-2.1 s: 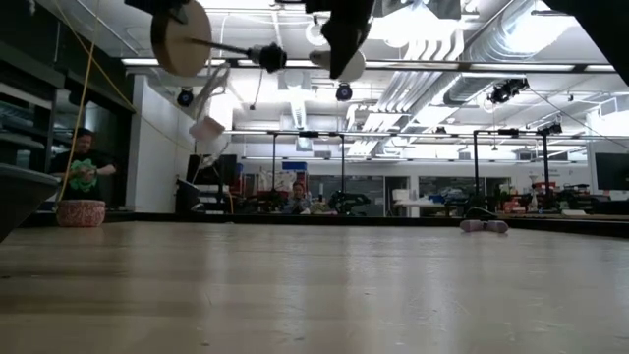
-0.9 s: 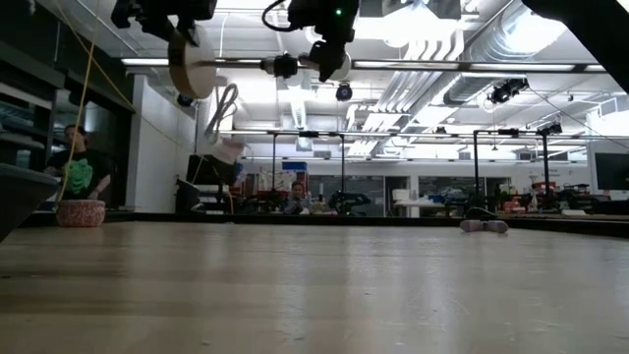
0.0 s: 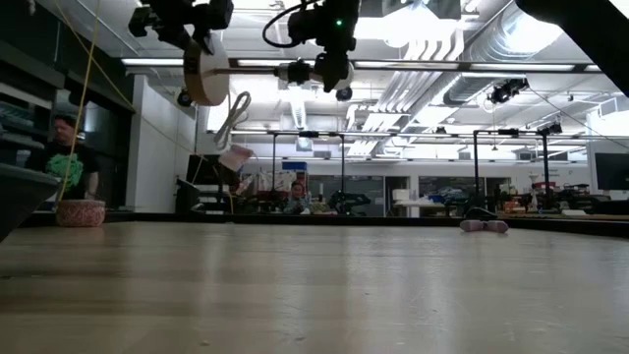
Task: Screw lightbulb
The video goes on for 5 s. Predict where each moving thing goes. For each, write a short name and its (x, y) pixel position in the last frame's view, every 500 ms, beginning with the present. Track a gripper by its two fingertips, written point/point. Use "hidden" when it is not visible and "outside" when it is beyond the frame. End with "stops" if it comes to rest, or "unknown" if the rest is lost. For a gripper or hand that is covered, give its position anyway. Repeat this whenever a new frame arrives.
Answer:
lamp with round wooden base: (230, 70) (228, 66) (226, 56) (224, 45) (218, 41) (228, 34) (227, 36) (222, 45) (217, 52) (211, 65) (191, 31)
white lightbulb: (330, 74) (327, 77) (328, 65) (328, 53) (323, 43) (332, 33) (331, 36) (326, 51) (321, 56) (317, 43) hidden
robot's left gripper: (203, 54)/(214, 53) (204, 48)/(215, 49) (208, 38)/(218, 39) (205, 26)/(215, 26) (198, 22)/(208, 19) (204, 13)/(213, 10) (202, 16)/(211, 13) (201, 18)/(210, 15) (191, 31)/(201, 30) (181, 60)/(190, 55) (162, 18)/(171, 12)
robot's right gripper: (326, 88)/(328, 73) (319, 89)/(323, 77) (318, 78)/(324, 73) (316, 62)/(322, 62) (306, 43)/(311, 54) (299, 32)/(303, 47) (301, 35)/(305, 50) (300, 42)/(306, 54) (294, 28)/(300, 39) outside outside

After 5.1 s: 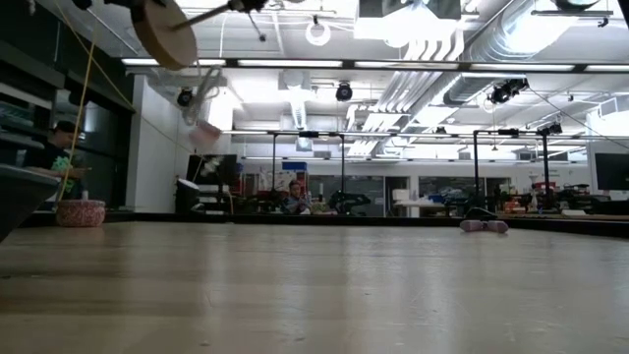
lamp with round wooden base: (187, 22) (189, 5) (191, 6) (194, 6) (191, 3) (180, 7) (183, 5) (183, 4) (183, 3) (181, 2) (170, 1)
robot's left gripper: (156, 12)/(165, 6) outside (158, 0)/outside outside outside outside outside outside outside outside outside

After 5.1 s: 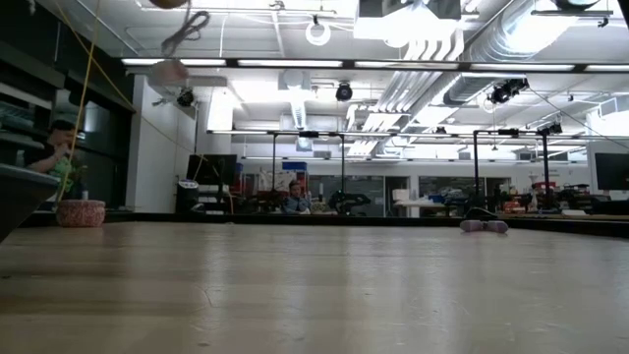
lamp with round wooden base: (168, 1) (159, 5) (176, 6) (177, 4) (180, 5) (182, 4) (186, 3) (189, 3) (190, 2) (191, 0) hidden

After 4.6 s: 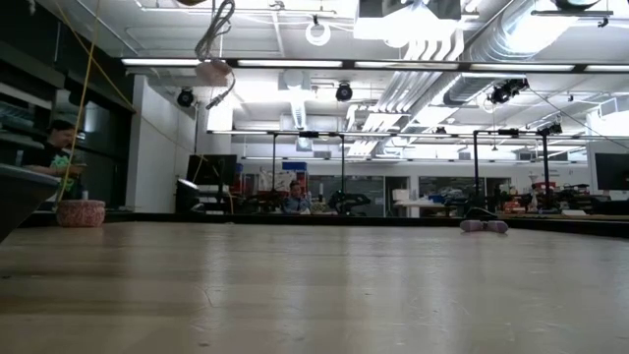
lamp with round wooden base: (192, 0) hidden hidden (188, 0) (188, 1) (180, 3) (157, 26) (100, 77) (47, 93) (49, 108) (57, 130)
white lightbulb: hidden hidden hidden hidden (263, 187) hidden (12, 213) (19, 213) (25, 213) (22, 213) (57, 211)
pink patterned pot: (81, 213) (81, 213) (81, 213) (81, 213) (81, 213) (81, 213) (81, 213) (81, 213) (81, 213) (86, 213) (105, 213)
robot's left gripper: outside outside outside outside outside outside outside (115, 69)/(120, 67) (97, 96)/(97, 93) (86, 97)/(91, 97) (38, 103)/(53, 105)
robot's right gripper: outside outside outside outside outside outside outside outside outside/(323, 2) stops

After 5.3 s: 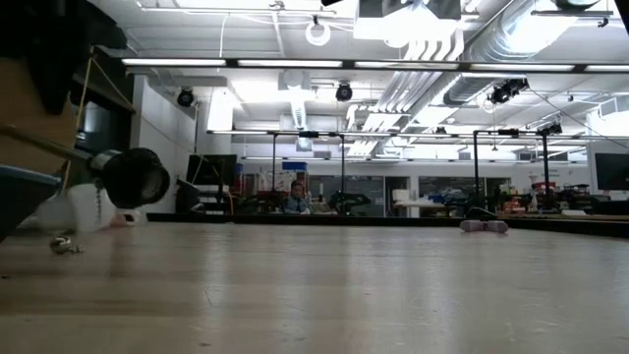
lamp with round wooden base: (61, 143) (99, 161) (204, 150) (206, 115) (163, 38) (141, 20) (138, 15) stops
white lightbulb: (79, 209) (116, 213) (208, 214) (222, 215) (222, 215) (222, 215) (222, 215) (222, 215) (220, 215) (215, 214) (229, 195)
pink patterned pot: (116, 213) hidden hidden (185, 214) stops
robot's left gripper: (36, 110)/(52, 113) (61, 140)/(78, 141) (178, 137)/(194, 131) (185, 98)/(197, 94) (129, 35)/(138, 26) (118, 23)/(126, 13) (115, 12)/(122, 1) stops
robot's right gripper: outside/(323, 5) outside/(322, 3) outside/(329, 4) outside outside/(282, 13) (246, 27)/(254, 60) (257, 111)/(240, 124) (256, 190)/(227, 188) (251, 224)/(227, 215) (253, 222)/(238, 218) (256, 220)/(246, 217)

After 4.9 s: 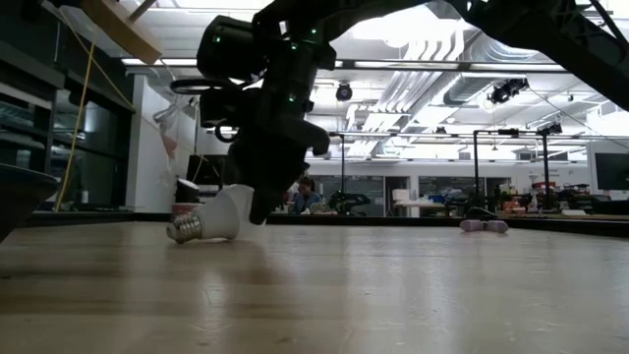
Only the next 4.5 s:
lamp with round wooden base: (136, 12) (130, 24) (146, 32) (158, 16) (164, 7) (168, 7) (171, 7) (172, 7) (170, 9) (178, 16)
white lightbulb: (221, 214) (259, 116) (277, 24) (270, 9) (266, 12) (266, 14) (267, 17) (271, 22) (286, 42) (293, 43)
robot's left gripper: (113, 14)/(120, 4) (106, 16)/(115, 9) (132, 15)/(141, 15) outside outside outside outside outside outside outside
robot's right gripper: (257, 222)/(245, 219) (285, 124)/(279, 130) (307, 3)/(311, 32) outside/(283, 23) (277, 12)/(285, 37) (275, 15)/(284, 39) (271, 11)/(279, 34) (276, 17)/(283, 40) (302, 51)/(309, 67) (304, 42)/(310, 37)

